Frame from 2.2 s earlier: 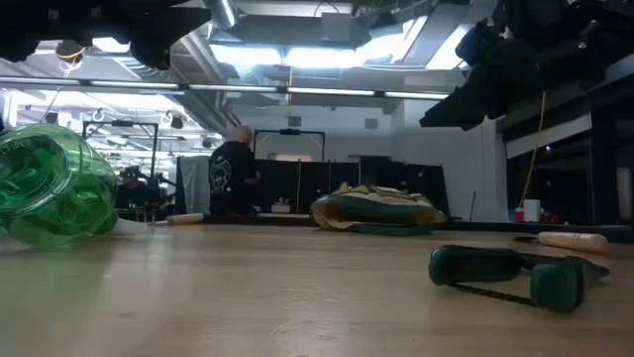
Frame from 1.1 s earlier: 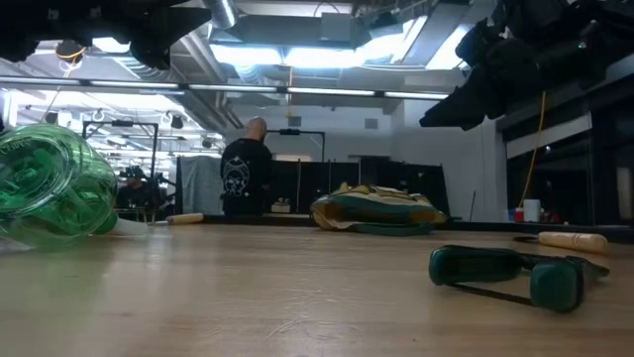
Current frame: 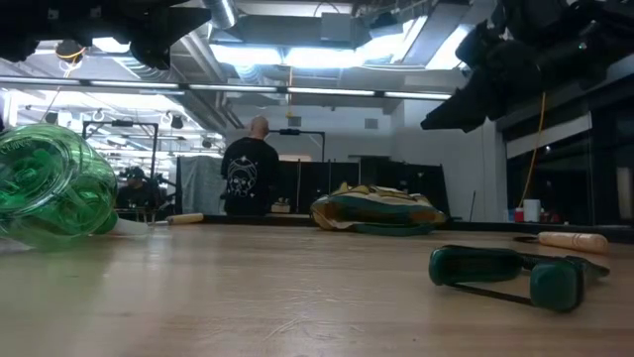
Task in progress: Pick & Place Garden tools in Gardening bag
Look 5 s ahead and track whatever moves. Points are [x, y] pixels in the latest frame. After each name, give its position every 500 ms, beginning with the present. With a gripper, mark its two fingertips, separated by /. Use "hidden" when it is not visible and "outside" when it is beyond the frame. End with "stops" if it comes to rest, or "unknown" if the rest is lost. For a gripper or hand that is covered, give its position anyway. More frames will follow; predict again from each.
robot's right gripper: [427, 112]/[422, 120] [434, 132]/[427, 132] [431, 136]/[428, 135] [414, 101]/[414, 107] [409, 90]/[408, 93] [410, 93]/[409, 96] [411, 86]/[408, 91] [402, 104]/[403, 102] [391, 154]/[392, 145] [389, 182]/[390, 171] [398, 194]/[400, 182]

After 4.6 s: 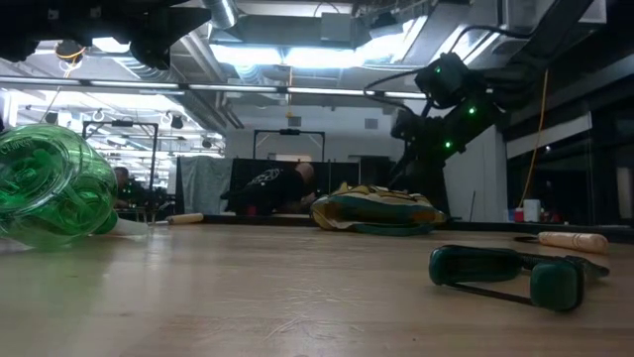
beige and green gardening bag: [376, 209] [378, 206] [376, 203] [355, 195] [374, 180] [377, 171] [362, 166] [335, 159] [324, 153] stops
robot's left gripper: [211, 12]/outside [211, 12]/outside [211, 12]/outside [211, 12]/outside [211, 12]/outside [211, 12]/outside [211, 12]/outside [211, 12]/outside [211, 17]/outside [254, 43]/[253, 24] [303, 87]/[307, 83]
robot's right gripper: [389, 185]/[391, 174] [399, 190]/[402, 180] [395, 177]/[395, 177] [373, 160]/[373, 160] [375, 119]/[375, 119] [386, 101]/[386, 101] [360, 105]/[360, 105] [341, 96]/[341, 96] [335, 101]/[335, 101] stops

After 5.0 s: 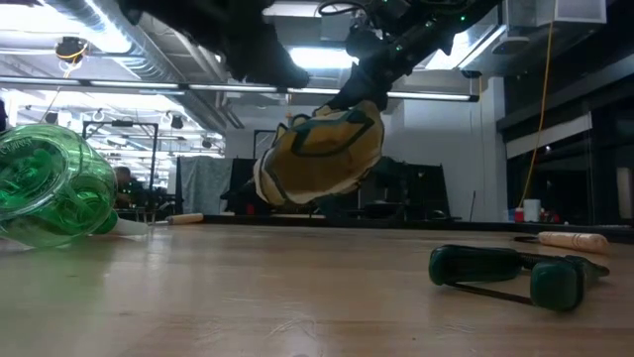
beige and green gardening bag: [320, 155] [321, 155] [319, 154] [316, 152] [314, 149] [293, 159] [282, 169] [279, 176] [278, 180] stops
robot's left gripper: [303, 87]/[307, 83] [290, 108]/[300, 113] [279, 128]/[289, 145] [277, 119]/[287, 134] [286, 122]/[287, 122] [269, 120]/[269, 120] [257, 129]/[257, 129] [248, 146]/[249, 145] [252, 150]/[260, 141] [257, 115]/[264, 104] [251, 84]/[255, 73]
robot's right gripper: [332, 101]/[332, 101] [332, 102]/[332, 102] [329, 98]/[329, 98] [332, 101]/[332, 101] [333, 103]/[333, 103] [324, 85]/[325, 91] [340, 59]/[336, 75] [355, 63]/[350, 78] stops

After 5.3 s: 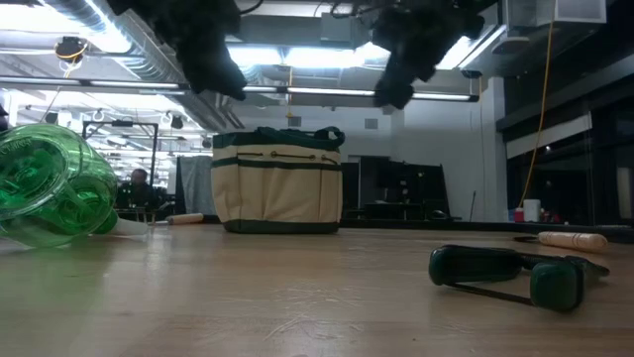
beige and green gardening bag: [277, 181] [277, 181] [288, 182] [313, 184] [339, 186] [349, 186] stops
robot's left gripper: [243, 98]/[244, 86] [203, 119]/[208, 112] [176, 136]/[183, 133] [207, 175]/[212, 176] [280, 179]/[286, 180] [272, 143]/[277, 140] [247, 121]/[255, 118] [247, 121]/[255, 118] [246, 121]/[255, 118] [245, 122]/[254, 118] [229, 131]/[243, 126]
robot's right gripper: [386, 82]/[378, 97] [432, 69]/[413, 89] [459, 80]/[442, 92] [469, 96]/[455, 106] [466, 94]/[453, 104] [467, 95]/[453, 105] [471, 87]/[456, 97] [471, 104]/[465, 110] [474, 99]/[465, 107] [465, 112]/[465, 116] [465, 112]/[465, 116]

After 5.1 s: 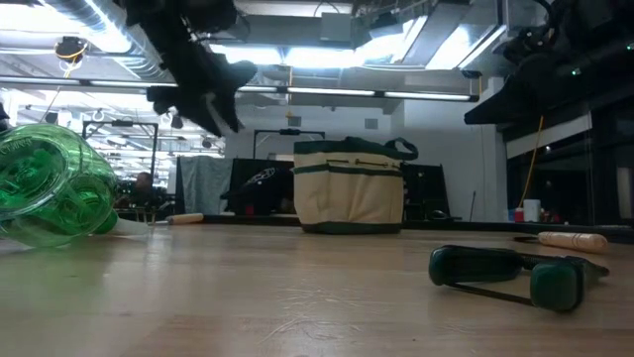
hand rake with wooden handle: [173, 218] [173, 218] [173, 218] [174, 218] [175, 218] [182, 219] [202, 214] [233, 186] [275, 139] [308, 98] [332, 63]
robot's left gripper: [220, 137]/[235, 132] [180, 168]/[196, 167] [185, 194]/[199, 194] [187, 213]/[200, 214] [186, 220]/[196, 222] [194, 222]/[198, 222] [217, 216]/[221, 217] [246, 182]/[251, 182] [296, 120]/[300, 119] [323, 93]/[327, 91] [350, 49]/[353, 46]

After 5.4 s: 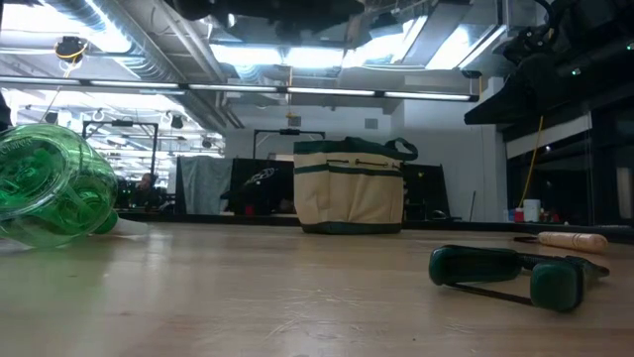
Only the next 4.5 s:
hand rake with wooden handle: [352, 36] [362, 43] [361, 48] [369, 41] [387, 66] [379, 91] [371, 106] [362, 122] [356, 132] [354, 137]
robot's left gripper: [357, 13]/[360, 9] [365, 15]/[369, 11] [363, 29]/[366, 26] [375, 18]/[379, 15] [392, 50]/[396, 47] [388, 73]/[392, 71] [378, 96]/[382, 95] [366, 115]/[370, 114] [374, 107]/[379, 106] [361, 128]/[366, 127]

